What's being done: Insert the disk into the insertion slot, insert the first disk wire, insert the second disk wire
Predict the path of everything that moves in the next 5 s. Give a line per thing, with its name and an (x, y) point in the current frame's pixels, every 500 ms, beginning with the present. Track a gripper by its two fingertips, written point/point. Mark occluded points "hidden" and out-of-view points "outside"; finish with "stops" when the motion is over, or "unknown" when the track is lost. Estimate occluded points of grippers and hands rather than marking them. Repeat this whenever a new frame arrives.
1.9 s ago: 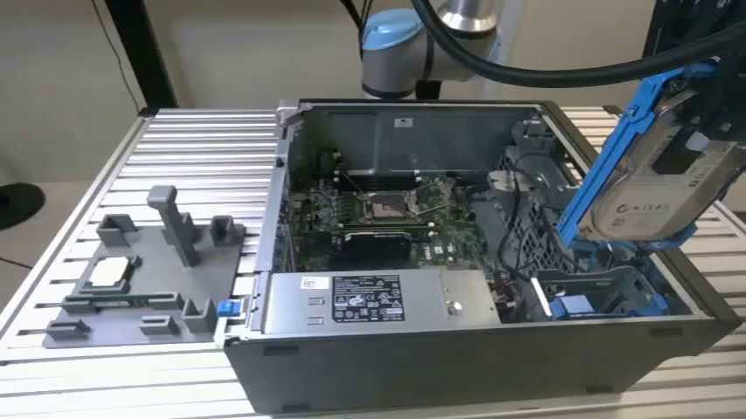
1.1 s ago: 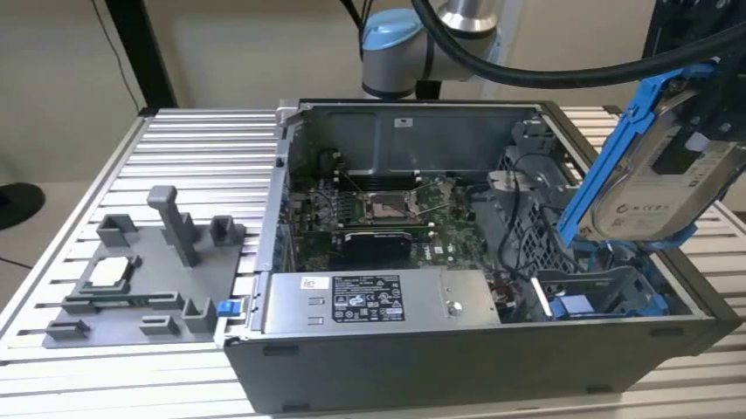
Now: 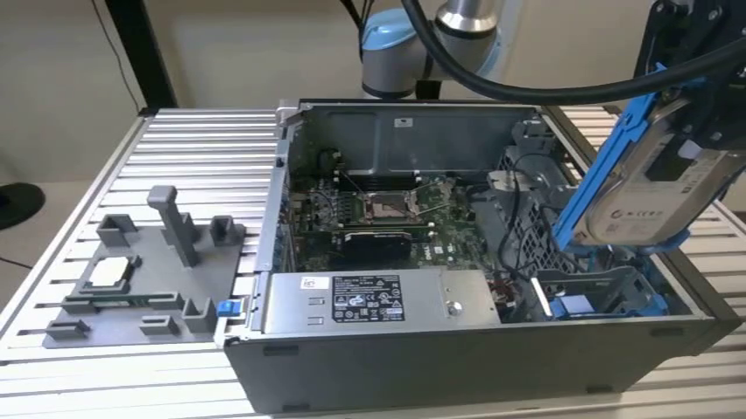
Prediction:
hard disk in blue caddy: (654, 172) (652, 178) (650, 184) (650, 190) (651, 195) (652, 198) (653, 200) (653, 200) (650, 203) (647, 207) (644, 212)
gripper: (657, 166)/(657, 166) (654, 171)/(654, 171) (652, 178)/(652, 178) (652, 185)/(652, 185) (652, 190)/(652, 190) (652, 194)/(652, 194) (653, 195)/(653, 195) (652, 195)/(652, 195) (652, 196)/(652, 196) (649, 200)/(649, 200) (643, 207)/(643, 207)

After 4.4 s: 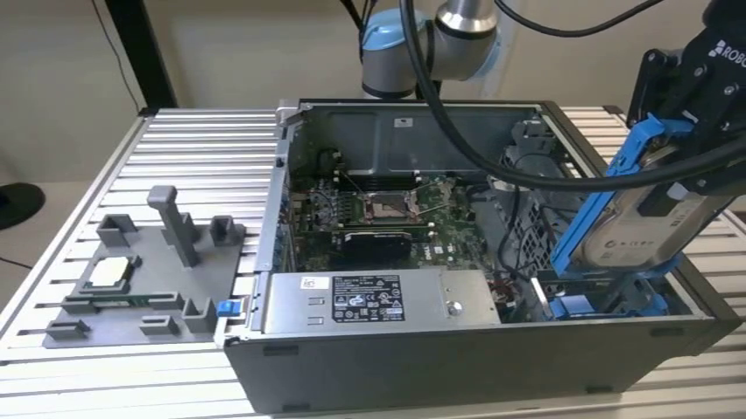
hard disk in blue caddy: (648, 206) (645, 211) (642, 215) (638, 220) (636, 225) (635, 227) (632, 230) (629, 233) stops
gripper: (650, 199)/(650, 199) (645, 206)/(645, 206) (640, 207)/(640, 207) (640, 212)/(640, 212) (640, 218)/(640, 218) (638, 221)/(638, 221) (636, 224)/(636, 224) (635, 226)/(635, 226) stops

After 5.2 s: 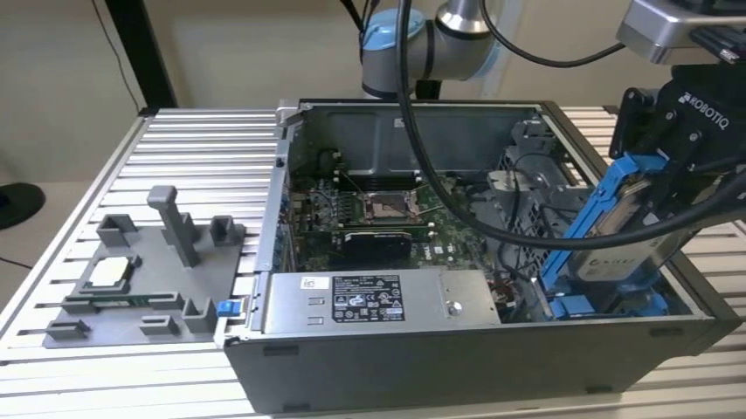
hard disk in blue caddy: (625, 230) (622, 234) (620, 237) (618, 240) (614, 245) (610, 251) (605, 258) (600, 265) (593, 277) (585, 289) (577, 302)
gripper: (630, 224)/(630, 224) (628, 225)/(628, 225) (625, 227)/(625, 227) (623, 230)/(623, 230) (619, 236)/(619, 236) (615, 242)/(615, 242) (610, 249)/(610, 249) (606, 255)/(606, 255) (602, 259)/(602, 259) stops

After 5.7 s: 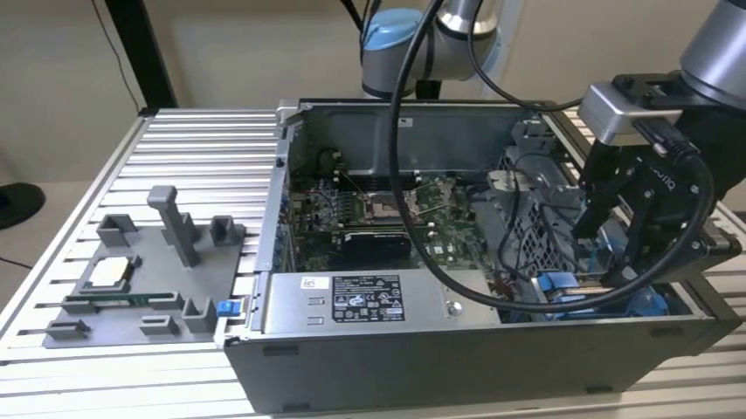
gripper: (587, 219)/(635, 289) (588, 218)/(635, 289) (590, 214)/(638, 285) (590, 213)/(639, 284) (591, 212)/(640, 283) (596, 203)/(647, 274) (601, 193)/(654, 264) (600, 186)/(653, 255) (598, 184)/(654, 250) stops

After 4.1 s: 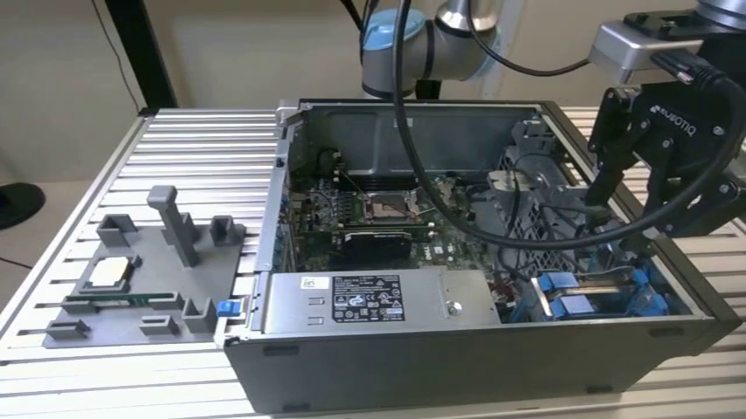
gripper: (598, 185)/(655, 251) (595, 185)/(654, 248) (592, 185)/(653, 245) (590, 187)/(651, 246) (588, 187)/(648, 246) (585, 187)/(646, 246) (586, 187)/(647, 245) (586, 187)/(647, 245) (585, 186)/(646, 244) stops

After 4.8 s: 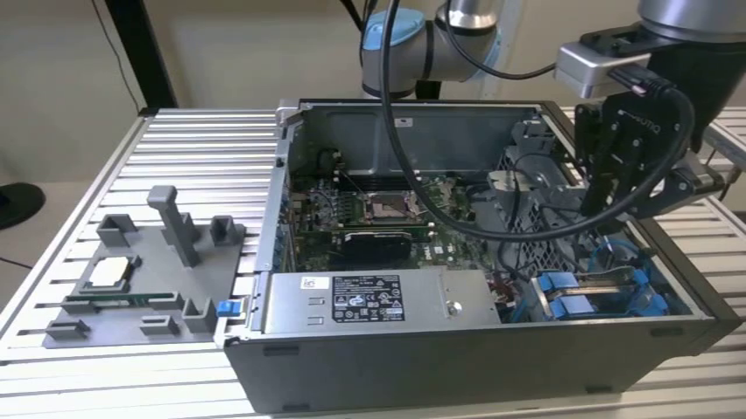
gripper: (583, 185)/(643, 242) (582, 185)/(642, 241) (606, 220)/(606, 220) (606, 220)/(606, 220) (607, 218)/(607, 218) (607, 218)/(607, 218) (607, 219)/(607, 219) (606, 219)/(606, 219) (604, 220)/(604, 220) (603, 220)/(603, 220) (581, 184)/(640, 241)

